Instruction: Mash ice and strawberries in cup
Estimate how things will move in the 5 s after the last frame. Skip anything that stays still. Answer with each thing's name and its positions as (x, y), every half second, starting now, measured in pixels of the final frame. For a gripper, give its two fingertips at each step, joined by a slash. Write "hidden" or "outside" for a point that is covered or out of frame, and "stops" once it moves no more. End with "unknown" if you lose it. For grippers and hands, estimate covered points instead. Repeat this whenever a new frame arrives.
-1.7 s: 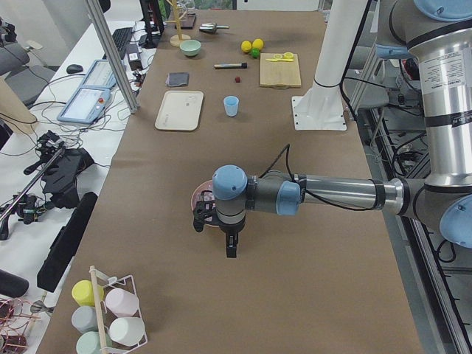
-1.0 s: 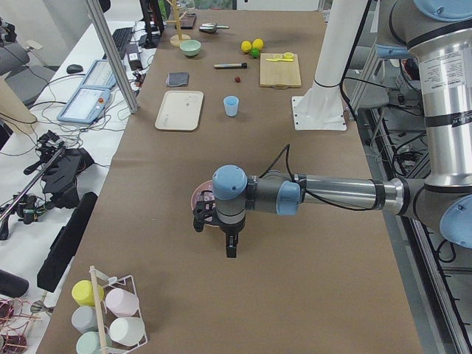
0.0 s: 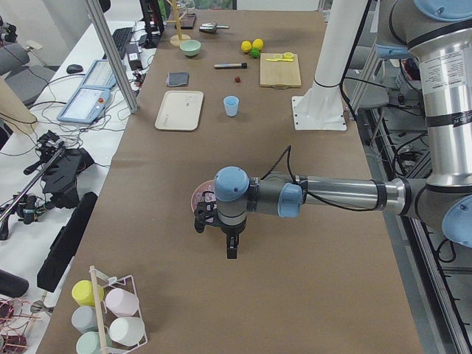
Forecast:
robot's left gripper: (233, 255)/(234, 230) (231, 254)/(233, 228) (223, 245)/(226, 220) (217, 239)/(221, 214) (196, 216)/(206, 194) (199, 207)/(207, 185) (211, 204)/(217, 185) (215, 201)/(221, 184) (216, 203)/(221, 191) (213, 203)/(218, 192) (213, 201)/(216, 194)
robot's right gripper: outside outside outside outside outside outside stops

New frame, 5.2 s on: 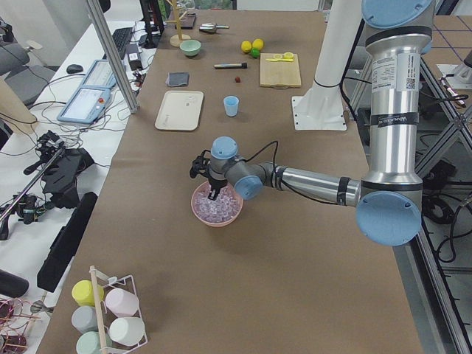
robot's left gripper: (214, 199)/(216, 194) (215, 192)/(217, 188) (206, 168)/(208, 164) (207, 136)/(208, 131) (219, 110)/(220, 106) (226, 100)/(226, 96) (229, 103)/(229, 93) (234, 110)/(234, 96) (226, 132)/(231, 119) (214, 162)/(224, 149) (209, 190)/(222, 176)

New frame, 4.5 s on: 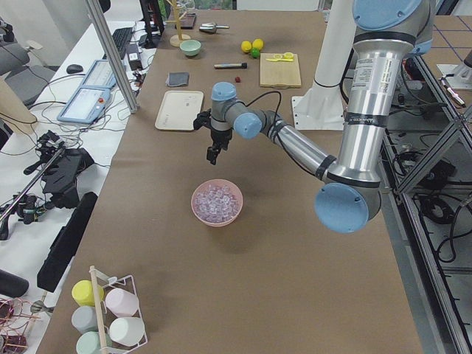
robot's left gripper: (213, 164)/(224, 151) (209, 192)/(222, 178) (208, 207)/(222, 193) (209, 212)/(221, 196) (214, 211)/(224, 194) (218, 213)/(227, 196) (218, 212)/(228, 194) (219, 211)/(228, 194) (220, 209)/(227, 195) stops

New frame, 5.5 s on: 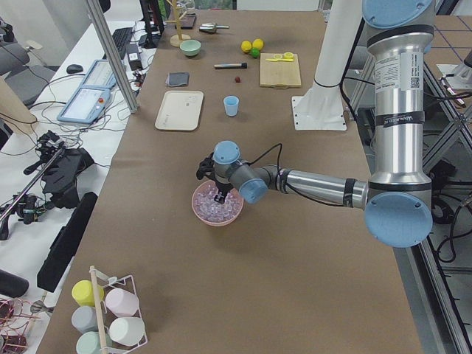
clear ice cube: (219, 200) (217, 198) (214, 195) (204, 183) (197, 156) (208, 136) (221, 118) (235, 99) hidden hidden hidden
robot's left gripper: (223, 201)/(227, 193) (223, 199)/(228, 190) (217, 197)/(222, 188) (206, 188)/(212, 179) (198, 158)/(201, 148) (205, 128)/(206, 118) (221, 106)/(221, 97) (234, 98)/(233, 89) (235, 98)/(234, 90) (234, 101)/(233, 89) (234, 103)/(233, 87)

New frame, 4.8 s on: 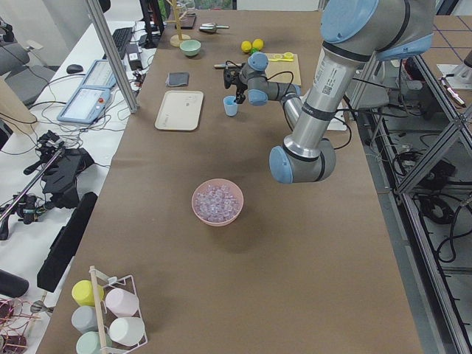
robot's left gripper: (235, 103)/(233, 87) (234, 107)/(233, 91) (222, 132)/(227, 117) (206, 179)/(218, 163) (212, 242)/(226, 220) (225, 267)/(238, 242) (227, 271)/(240, 245) (227, 271)/(240, 245) (228, 271)/(241, 245) stops
robot's right gripper: (235, 3)/outside (234, 3)/outside (234, 3)/outside (234, 4)/outside (230, 15)/(230, 10) (228, 43)/(230, 36) (231, 67)/(232, 60) (235, 78)/(235, 70) (237, 81)/(238, 72) (239, 83)/(239, 75) (239, 83)/(240, 80)

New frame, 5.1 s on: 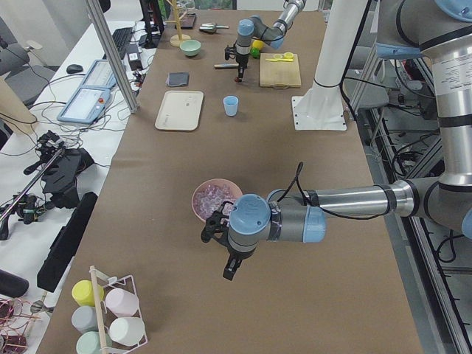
red strawberry: (237, 79) (231, 79) (231, 84) (230, 89) (230, 94) hidden hidden hidden hidden hidden hidden
robot's left gripper: (231, 273)/(243, 247) (231, 272)/(243, 247) (230, 272)/(242, 246) (228, 271)/(241, 246) (231, 274)/(244, 248) (232, 274)/(245, 249) (232, 275)/(245, 250) (233, 277)/(246, 251) (233, 278)/(246, 252) (233, 279)/(246, 253) (234, 286)/(247, 260)
robot's right gripper: (239, 83)/(240, 80) (234, 82)/(234, 80) (229, 84)/(229, 82) (233, 93)/(233, 91) (232, 99)/(232, 96) (231, 99)/(230, 95) (234, 97)/(232, 88) (228, 79)/(228, 70) (225, 66)/(225, 57) (214, 63)/(215, 54) (219, 66)/(219, 58)

